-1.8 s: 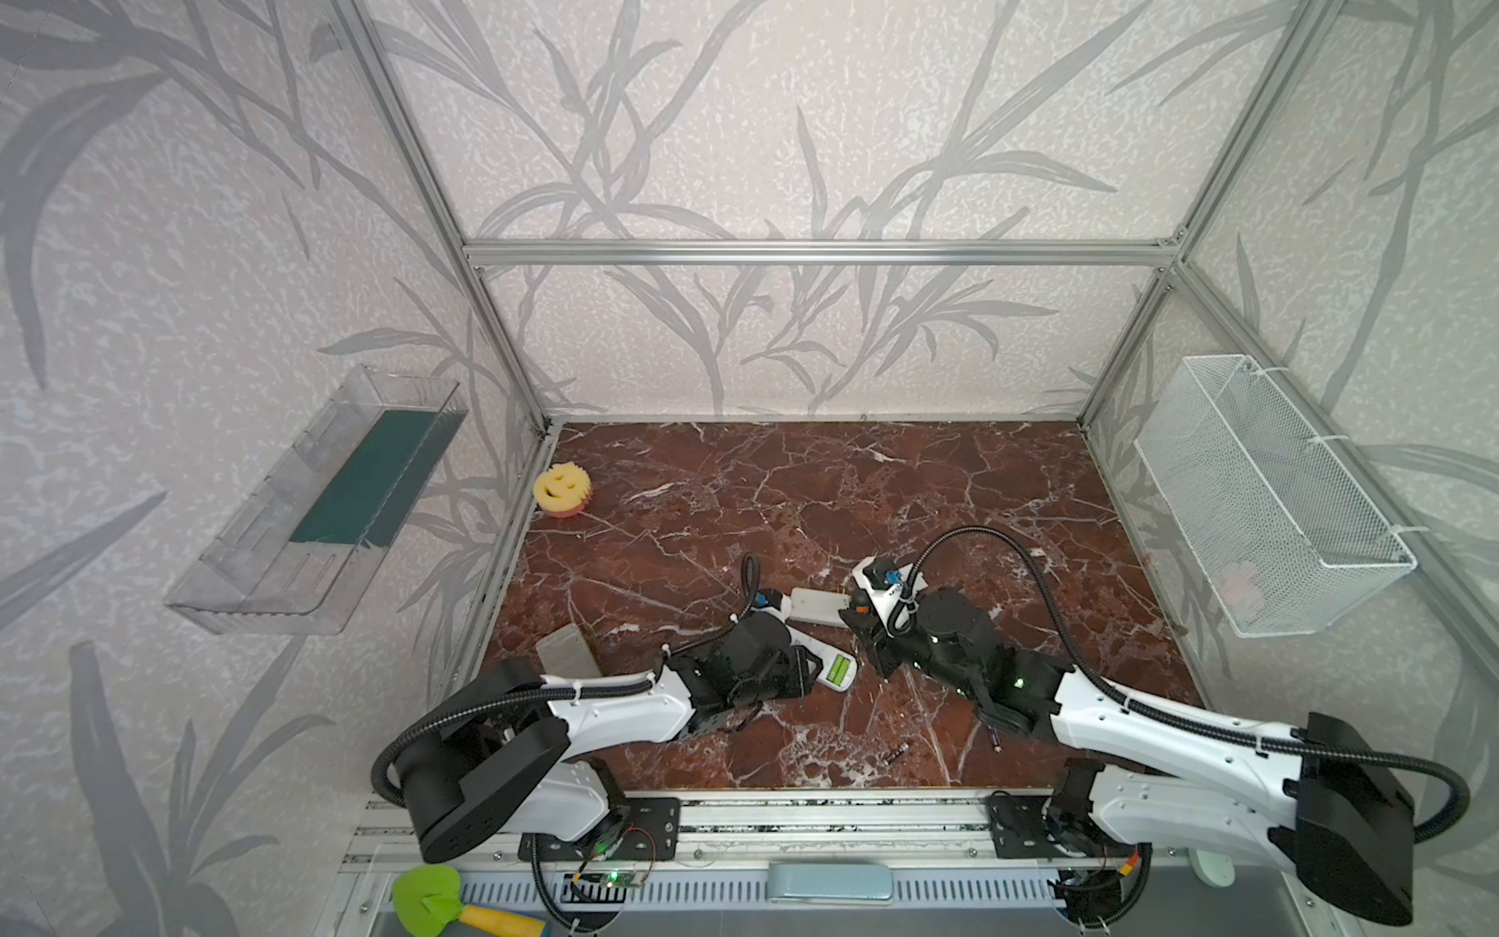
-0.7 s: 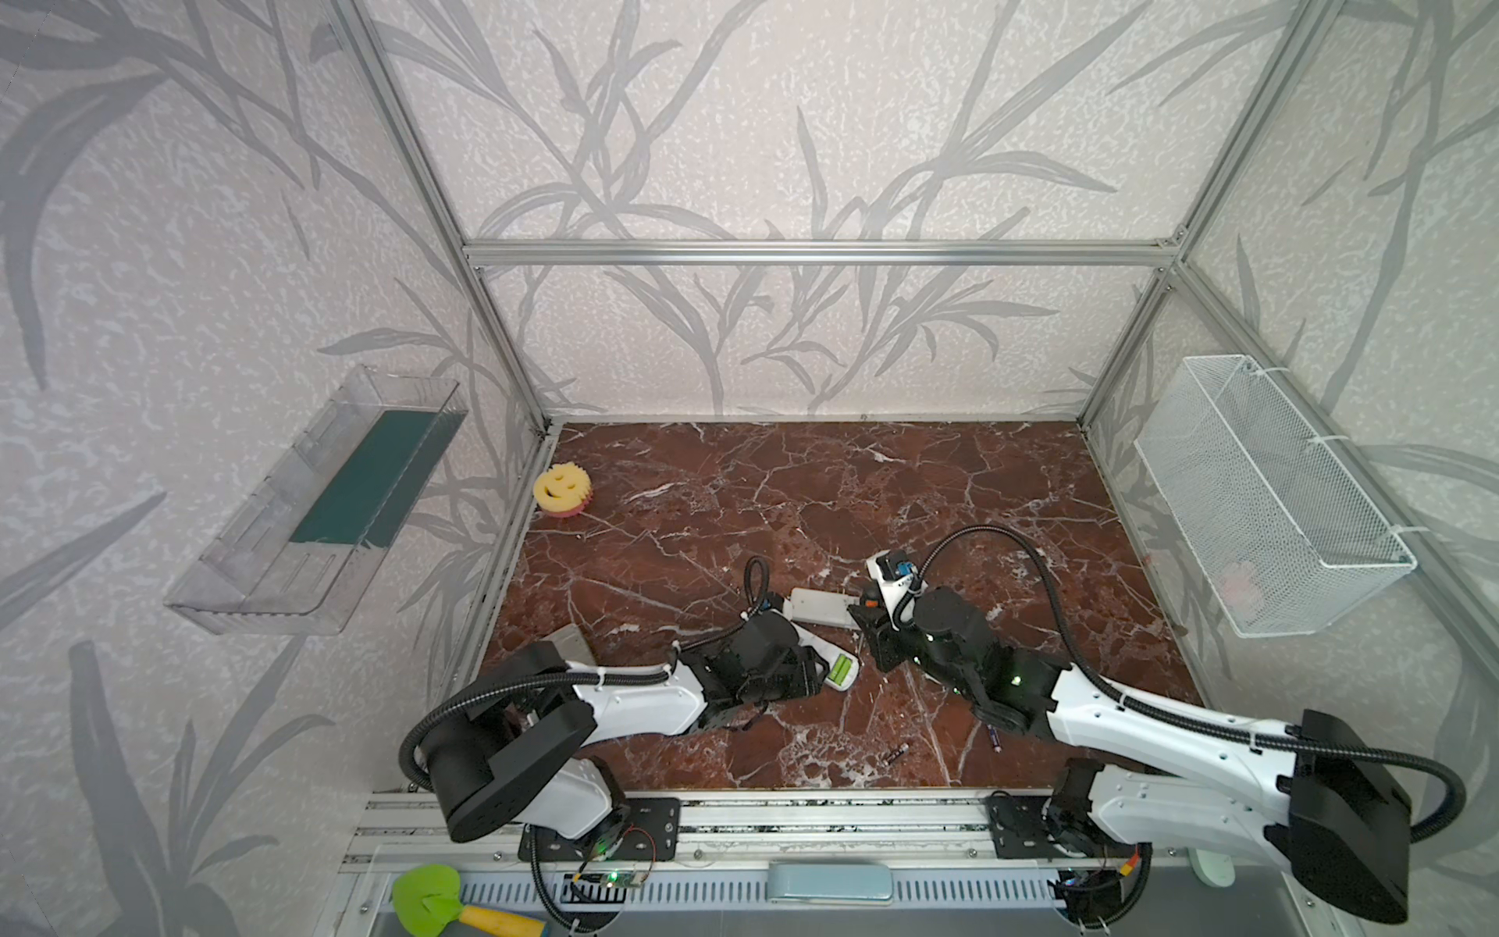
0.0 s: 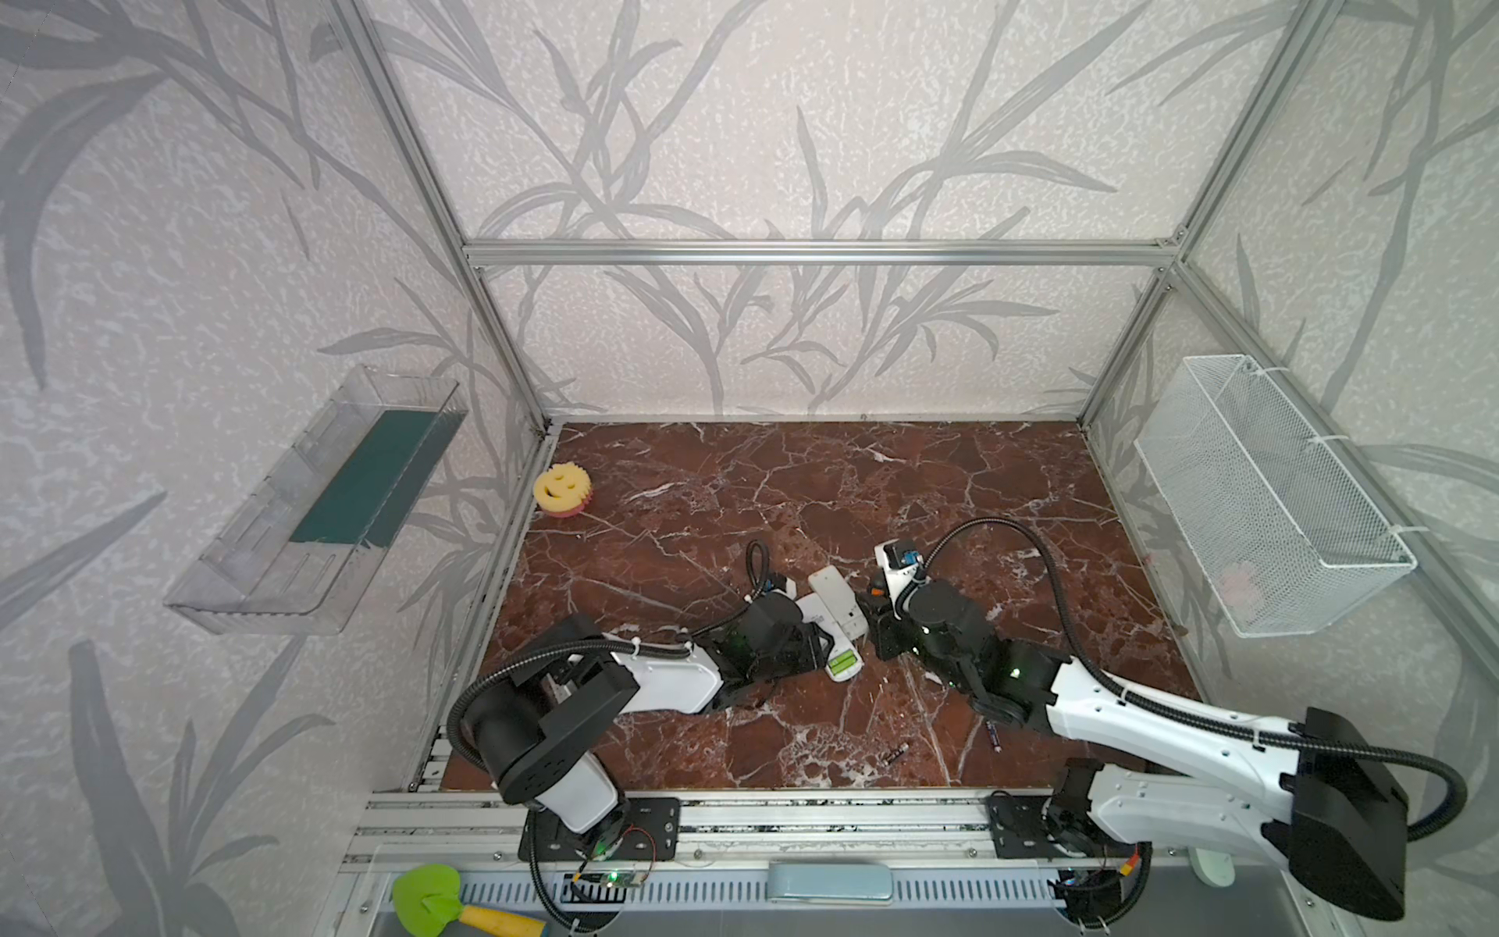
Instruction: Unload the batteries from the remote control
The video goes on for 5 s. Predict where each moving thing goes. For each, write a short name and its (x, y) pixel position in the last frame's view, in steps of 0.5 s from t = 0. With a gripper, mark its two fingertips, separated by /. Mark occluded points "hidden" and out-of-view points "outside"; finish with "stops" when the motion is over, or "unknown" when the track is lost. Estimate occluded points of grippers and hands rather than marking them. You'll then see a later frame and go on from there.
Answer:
orange and black screwdriver: (871, 618) (870, 611) (845, 622) (835, 628) (827, 642) (832, 637) (845, 633) (858, 630) (863, 627) (860, 621) (848, 624)
robot's right gripper: (858, 595)/(873, 588) (856, 591)/(871, 585) (825, 611)/(838, 601) (810, 627)/(817, 612) (809, 649)/(810, 630) (817, 642)/(819, 624) (820, 650)/(821, 632) (843, 619)/(853, 606) (859, 611)/(874, 605) (848, 599)/(864, 593) (826, 606)/(842, 600)

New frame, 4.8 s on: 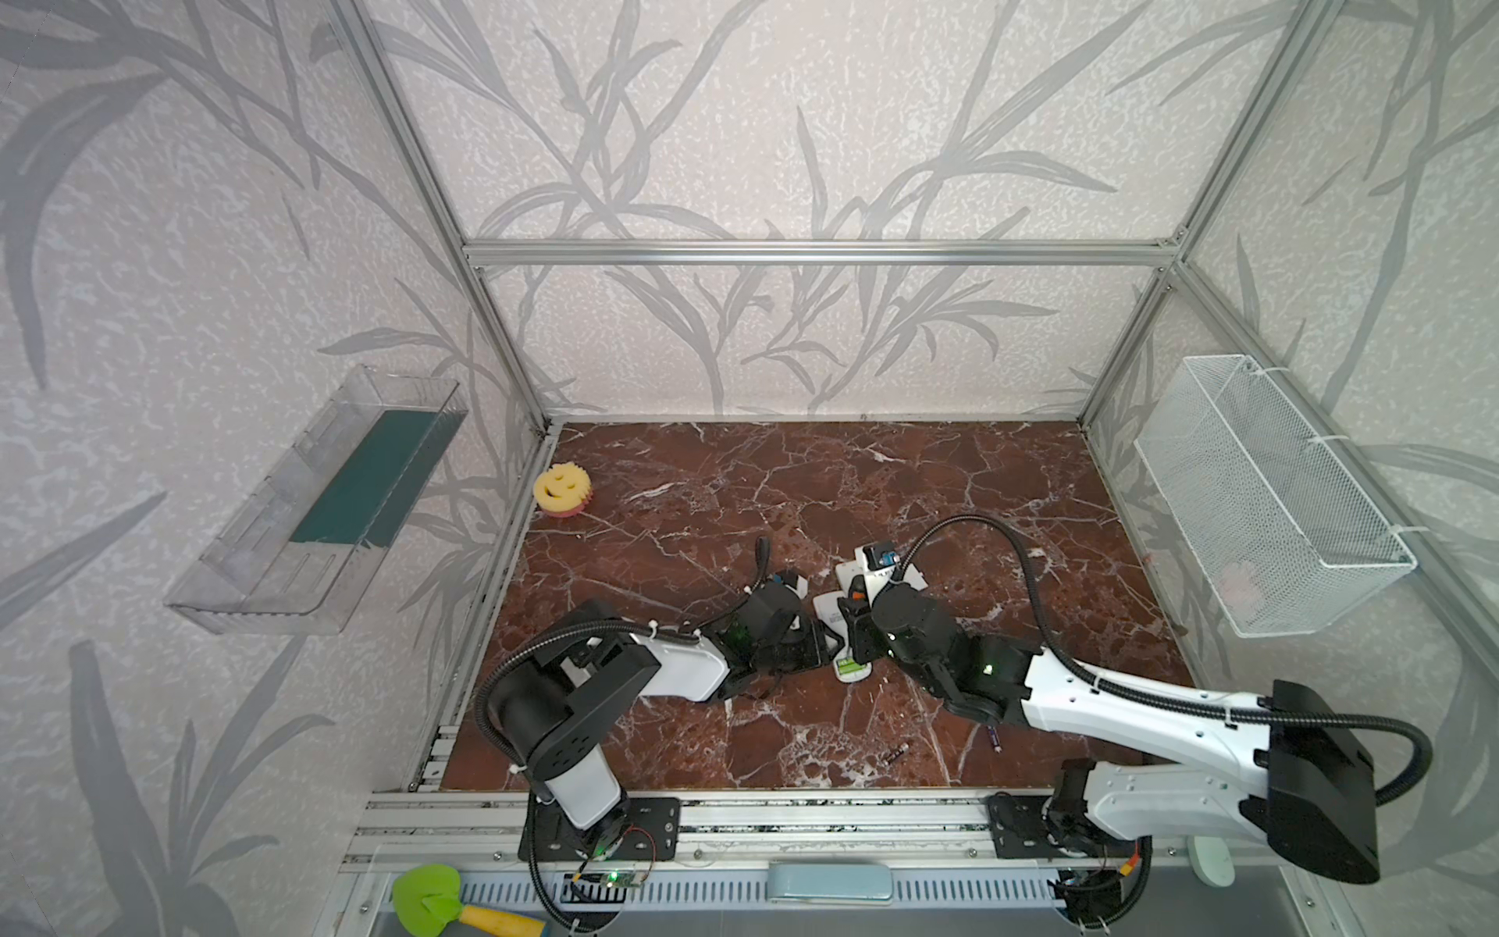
orange and black screwdriver: (855, 621) (841, 628) (856, 624) (857, 627) (855, 630) (855, 624) (853, 625) (852, 625) (840, 629) (826, 637) (853, 630)

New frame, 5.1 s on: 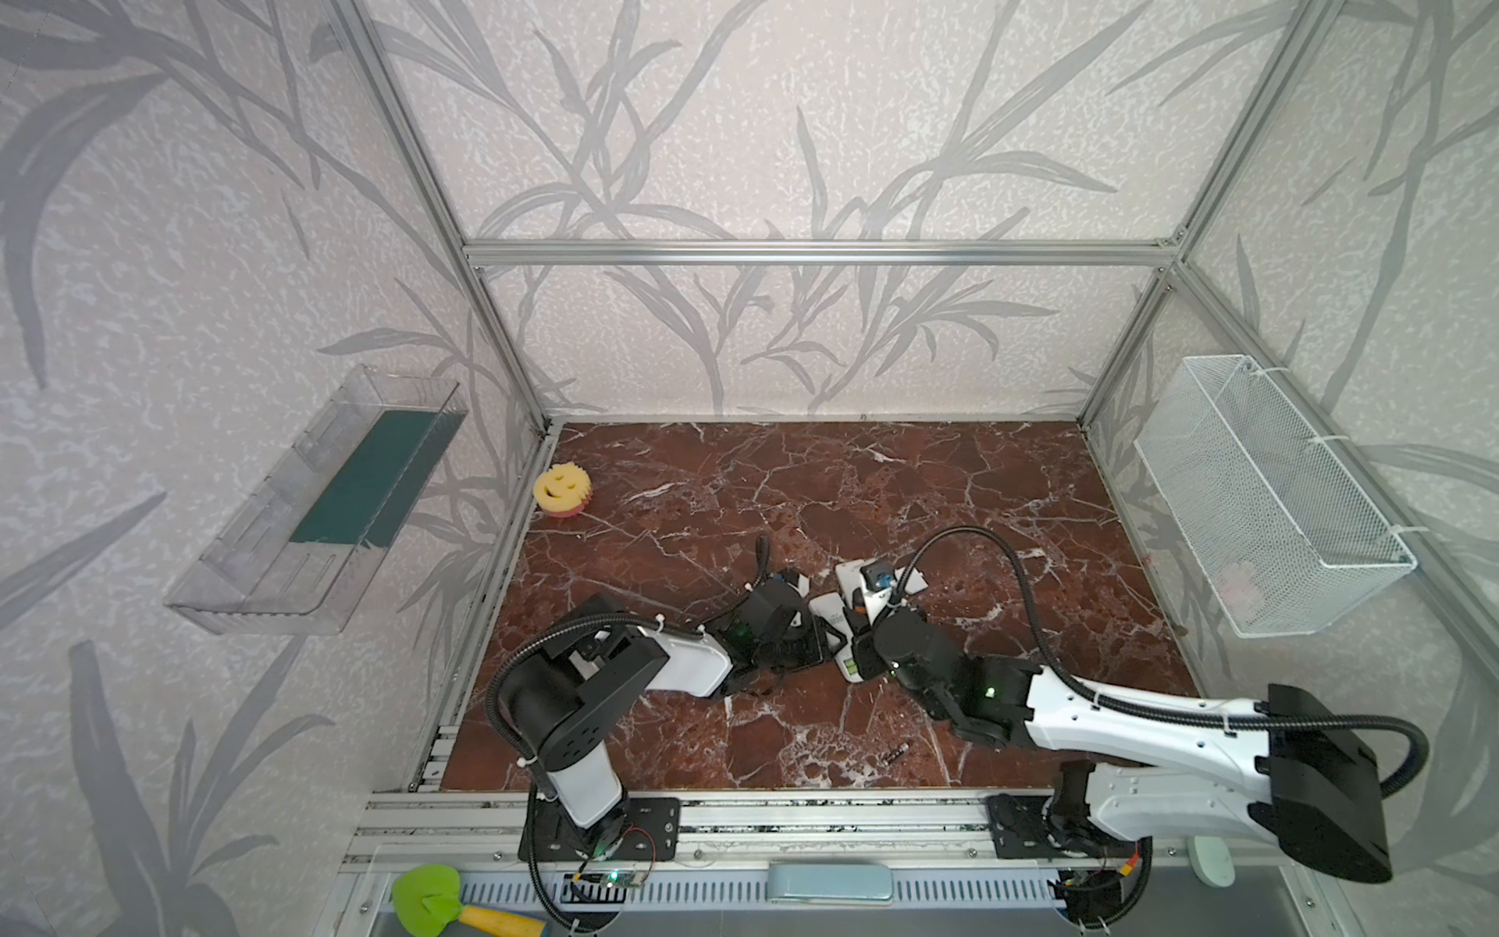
orange and black screwdriver: (860, 628) (876, 621) (869, 621) (864, 622) (845, 634) (836, 651) (852, 648) (874, 638) (866, 641) (869, 642) (881, 641)
robot's left gripper: (831, 649)/(846, 644) (829, 651)/(843, 647) (823, 665)/(836, 661) (833, 680)/(848, 677) (835, 684)/(845, 682) (838, 692)/(849, 690) (837, 699)/(847, 696) (836, 699)/(852, 695) (808, 673)/(826, 668) (839, 653)/(853, 649) (840, 661)/(848, 658)

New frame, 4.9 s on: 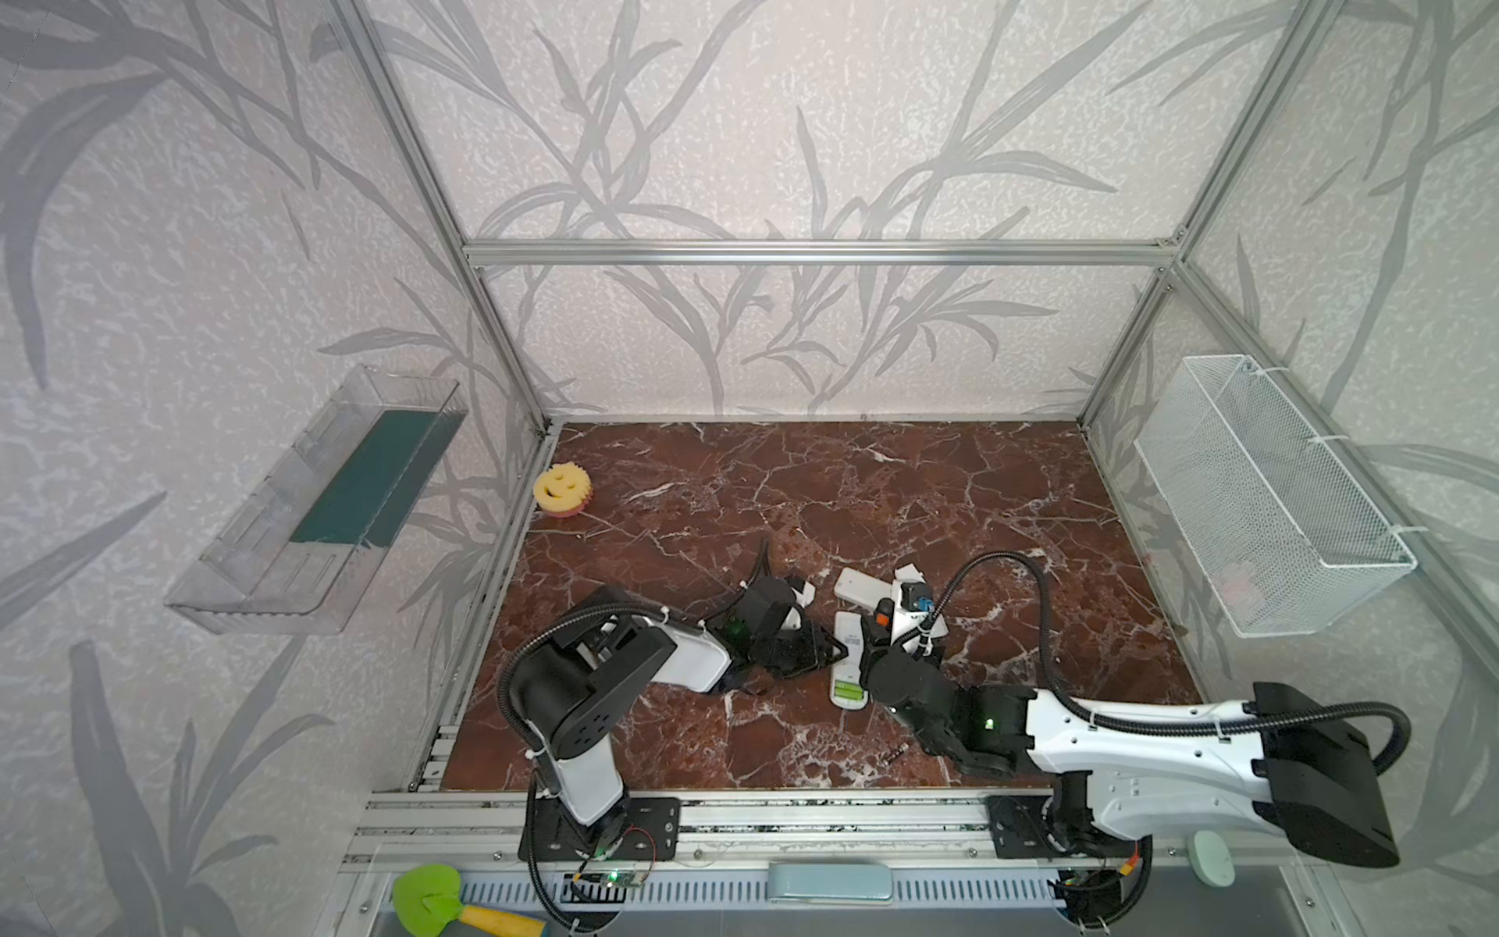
white remote control: (848, 661) (851, 666) (852, 670) (853, 676) (856, 686) (839, 672) (826, 645) (814, 629) stops
green battery: (848, 693) (851, 699) (850, 703) (850, 709) (858, 721) (845, 705) (835, 676) (827, 657) (825, 652) (837, 724) (836, 774)
orange and black screwdriver: (876, 640) (894, 645) (898, 645) (899, 644) (905, 644) (892, 631) (882, 609) (891, 594) stops
robot's left gripper: (840, 659)/(849, 656) (841, 665)/(846, 662) (842, 672)/(848, 669) (854, 681)/(864, 676) (861, 679)/(866, 677) (836, 657)/(840, 655) (820, 626)/(823, 624) (807, 614)/(809, 611) stops
robot's right gripper: (864, 619)/(881, 618) (881, 619)/(897, 621) (885, 618)/(902, 622) (891, 621)/(907, 625) (901, 624)/(917, 628) (882, 606)/(897, 611) (873, 579)/(888, 584) (882, 566)/(894, 574) (883, 565)/(895, 574) (883, 560)/(896, 567) (871, 578)/(886, 578)

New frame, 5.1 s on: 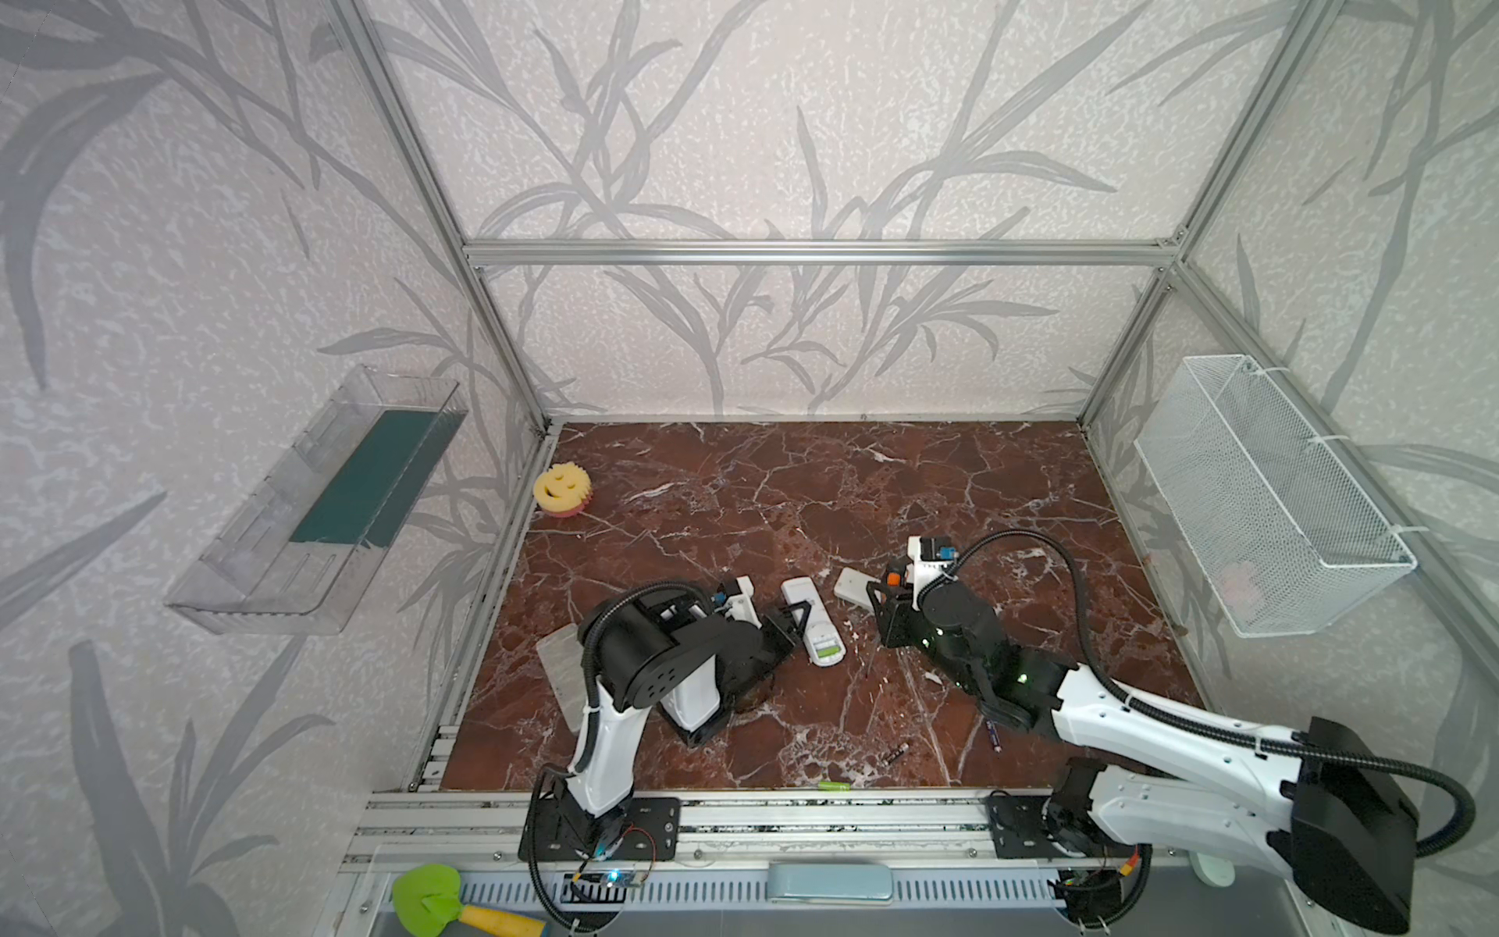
orange and black screwdriver: (885, 602) (874, 597) (856, 595) (838, 593) (856, 599) (869, 601) (874, 600) (871, 572) (862, 572) (870, 577) (883, 590)
robot's left gripper: (805, 609)/(807, 606) (806, 613)/(812, 606) (790, 615)/(800, 606) (783, 611)/(797, 604) (807, 556)/(822, 556) (806, 580)/(817, 583) (774, 605)/(795, 609) (766, 612)/(791, 611) (770, 621)/(794, 618) stops
robot's right gripper: (870, 584)/(885, 583) (857, 579)/(872, 575) (821, 580)/(835, 574) (816, 578)/(830, 572) (841, 584)/(856, 580) (852, 588)/(867, 585) (859, 582)/(875, 580) (861, 545)/(877, 545) (852, 545)/(868, 544) (857, 552)/(872, 553) (878, 567)/(891, 573)

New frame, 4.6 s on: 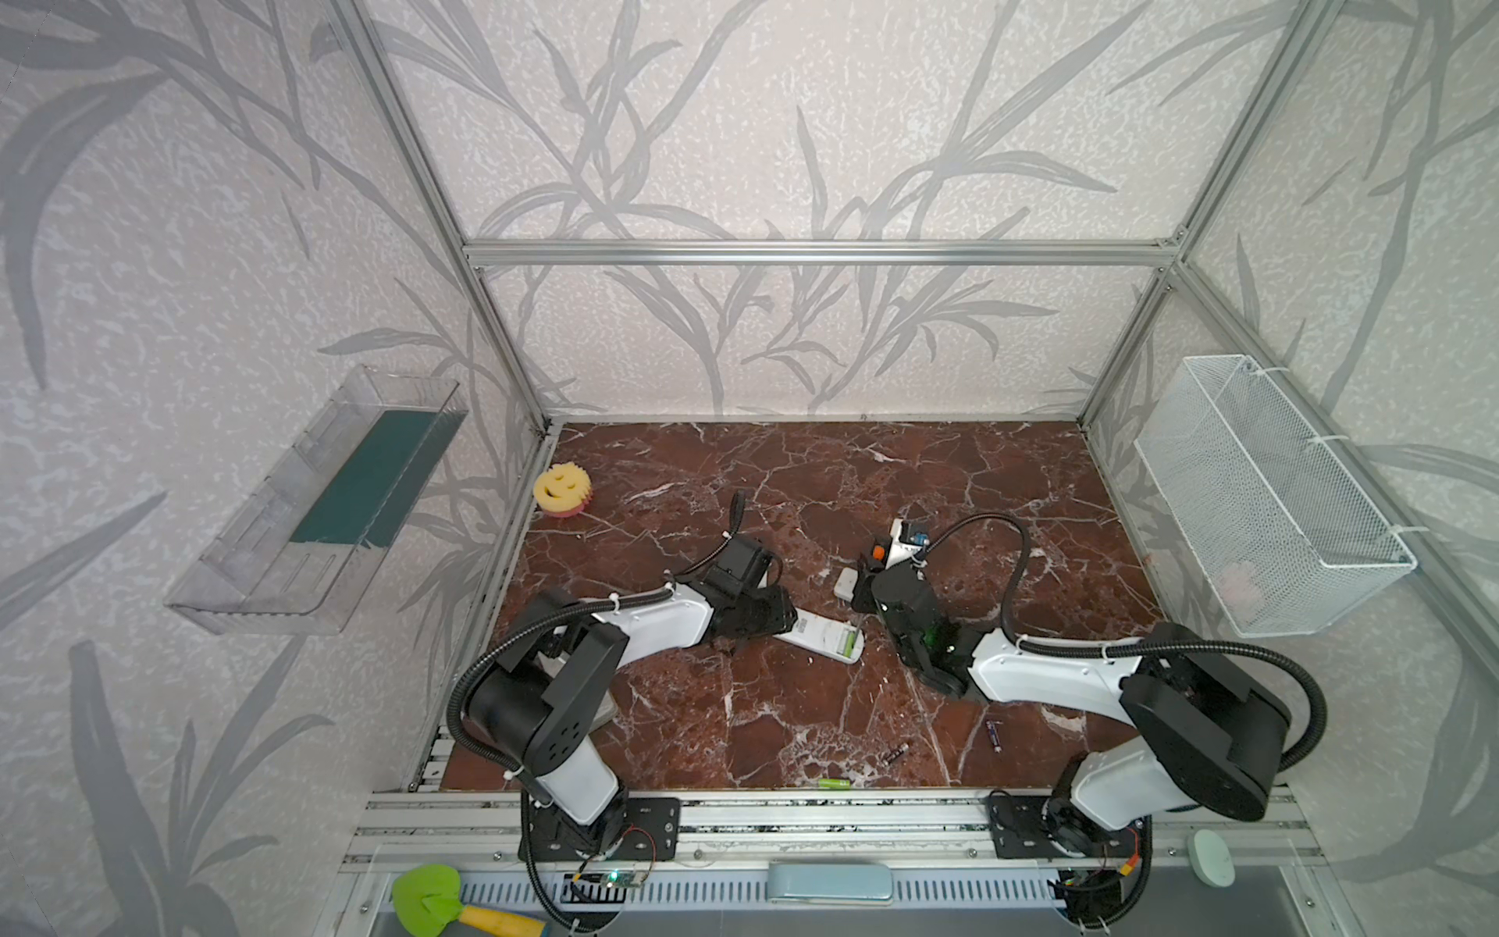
orange and black screwdriver: (871, 579) (885, 593) (878, 583) (874, 581) (876, 579) (876, 578) (875, 576) (861, 576) (831, 602) (809, 632) (807, 637)
robot's right gripper: (861, 556)/(876, 558) (879, 567)/(892, 573) (871, 555)/(885, 560) (866, 554)/(880, 558) (868, 552)/(883, 554) (868, 555)/(882, 558) (868, 546)/(881, 550) (848, 545)/(863, 545) (817, 576)/(833, 569) (791, 612)/(804, 599) (788, 624)/(799, 609)

